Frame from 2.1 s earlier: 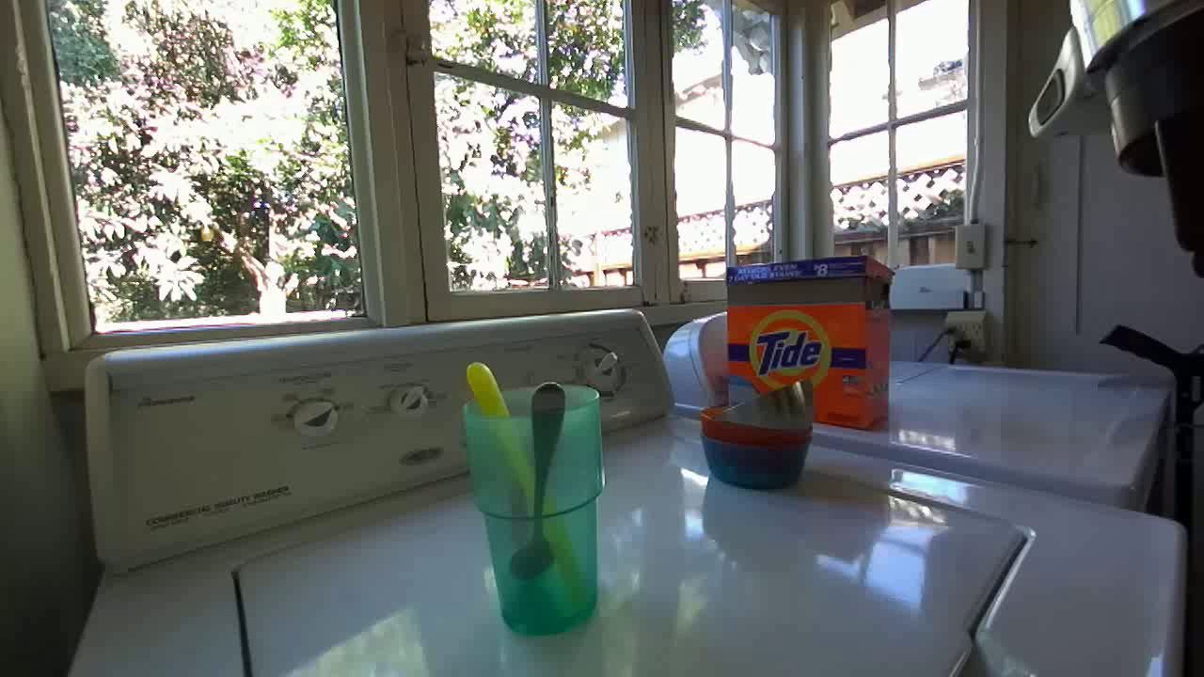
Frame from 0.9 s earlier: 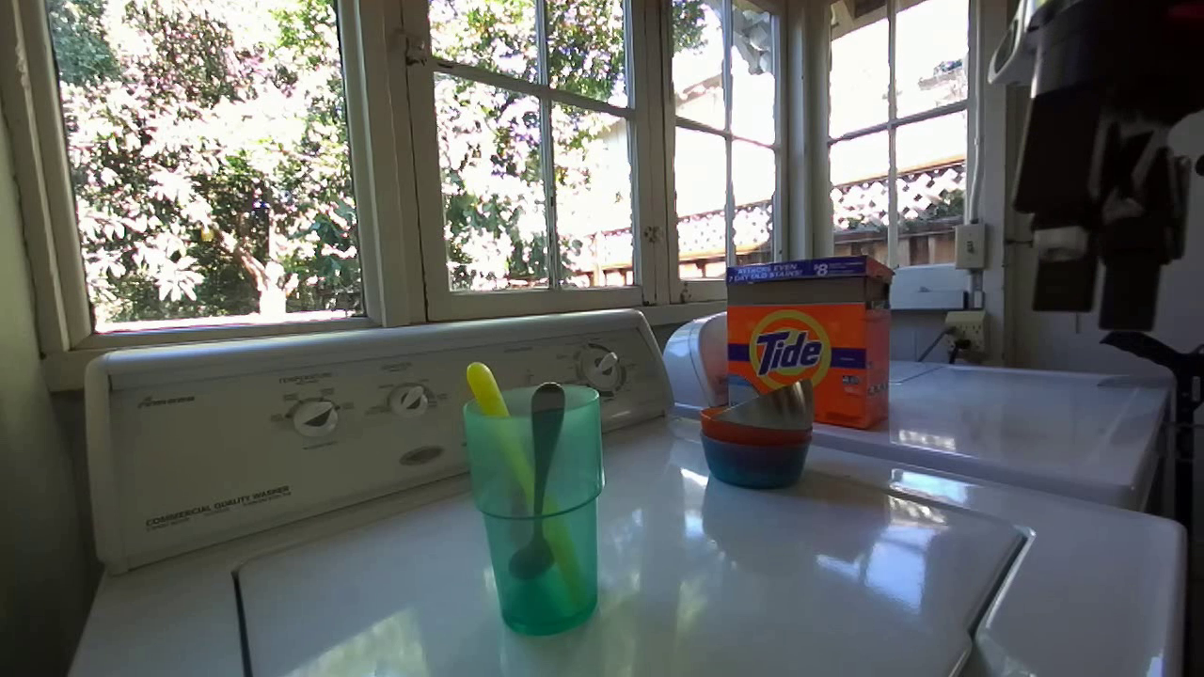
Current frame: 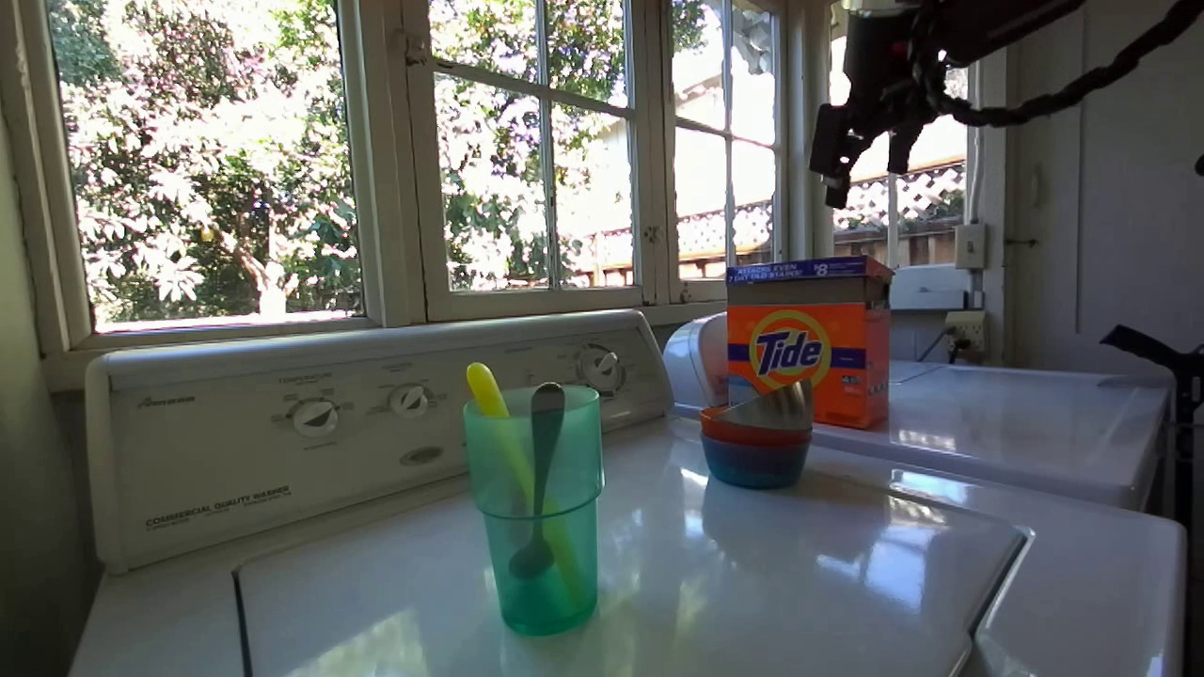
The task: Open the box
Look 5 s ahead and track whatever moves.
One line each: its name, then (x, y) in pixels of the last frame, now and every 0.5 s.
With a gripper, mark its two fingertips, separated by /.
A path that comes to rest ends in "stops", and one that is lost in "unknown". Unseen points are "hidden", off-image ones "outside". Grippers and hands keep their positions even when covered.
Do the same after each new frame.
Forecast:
gripper: (893, 172)/(838, 205) (862, 150)/(809, 193) (868, 143)/(829, 195) (820, 135)/(792, 190) (808, 194)/(784, 241) (815, 200)/(792, 248) (819, 233)/(799, 282) (825, 227)/(801, 274) (819, 230)/(795, 277) (814, 236)/(793, 284) (822, 221)/(800, 268)

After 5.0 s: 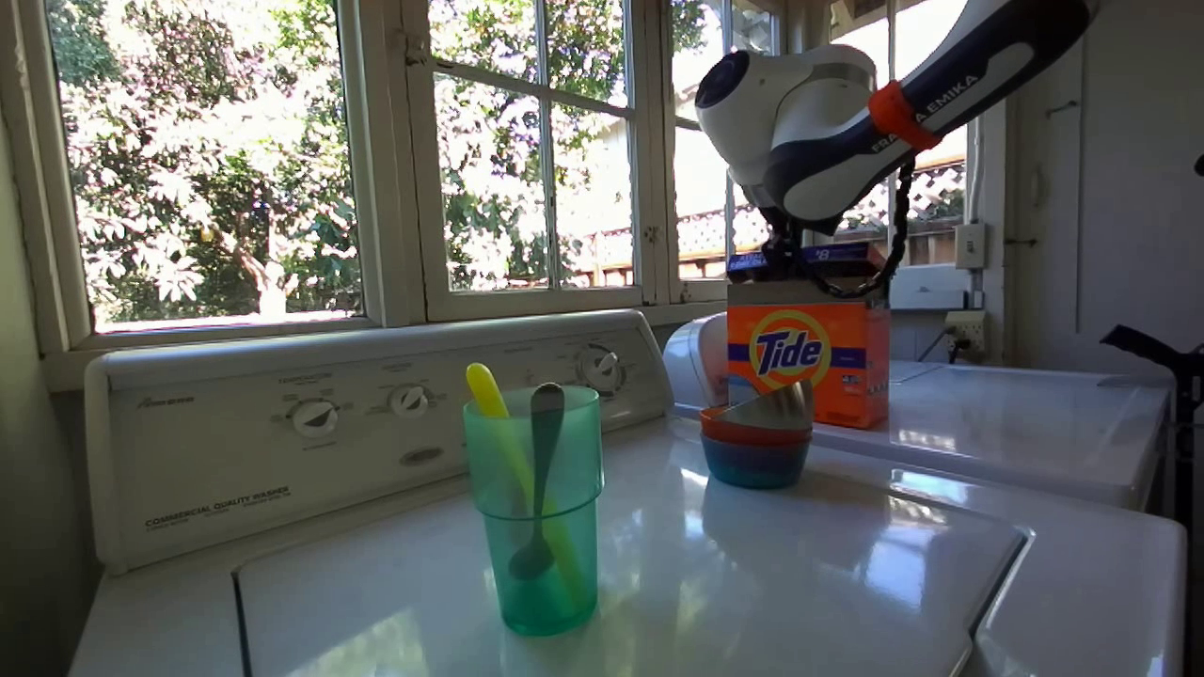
gripper: (822, 221)/(800, 268) (844, 203)/(817, 251) (880, 222)/(843, 262) (895, 212)/(847, 240) (922, 216)/(864, 233) (931, 218)/(865, 231) (957, 213)/(888, 226) (963, 239)/(896, 253) (942, 223)/(878, 232) (911, 207)/(849, 213) (885, 211)/(824, 219)

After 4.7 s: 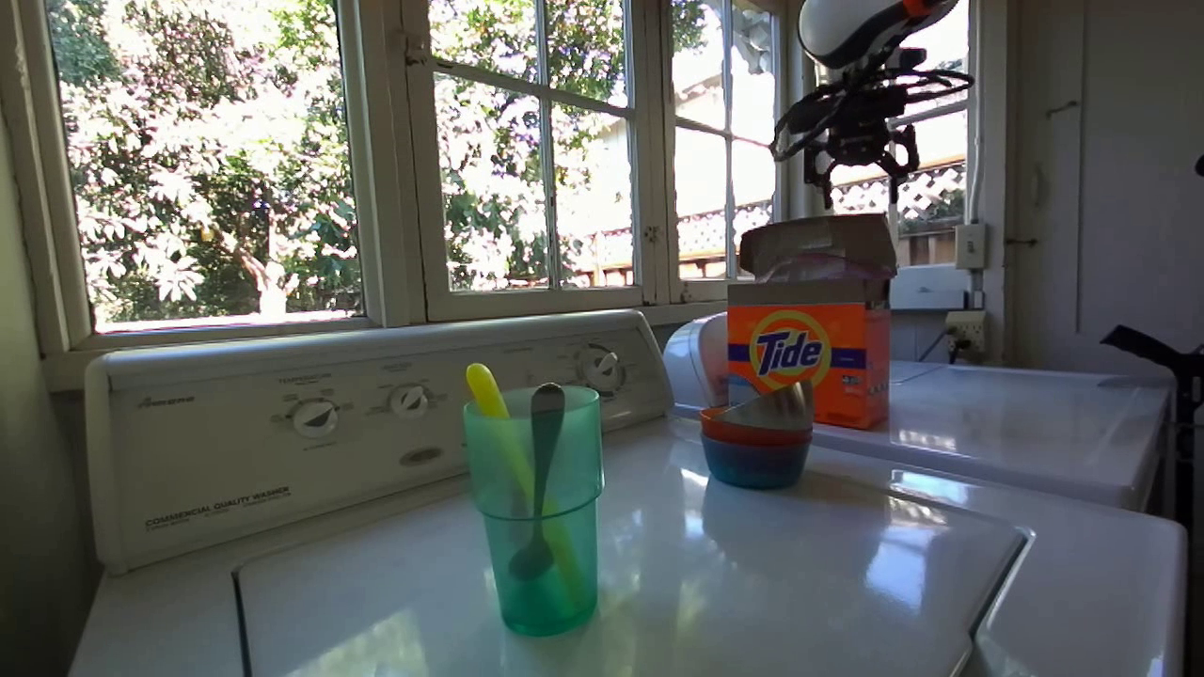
gripper: (895, 200)/(833, 206) (883, 212)/(822, 222) (849, 194)/(791, 210) (827, 205)/(777, 237) (818, 220)/(784, 264) (819, 221)/(795, 268) (817, 229)/(798, 276) (820, 229)/(799, 276) (828, 228)/(801, 273) (845, 212)/(809, 253) (890, 202)/(845, 239)

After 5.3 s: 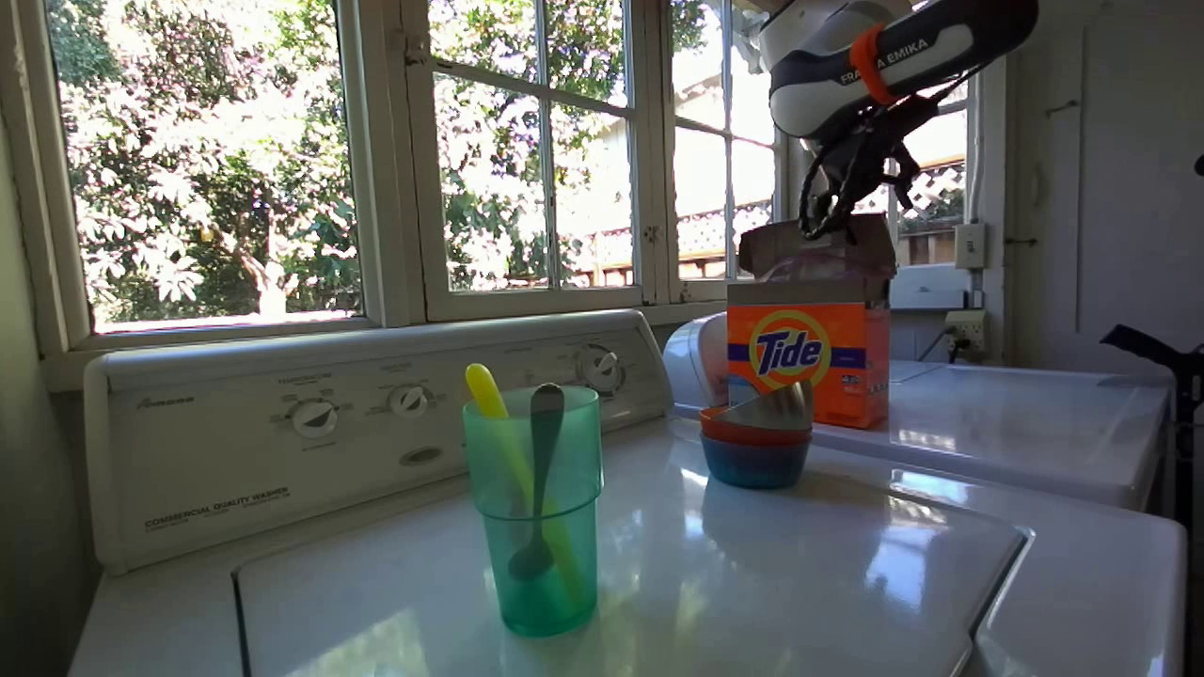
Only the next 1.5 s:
gripper: (908, 205)/(858, 240) (930, 187)/(871, 218) (940, 213)/(879, 241) (892, 209)/(834, 229)

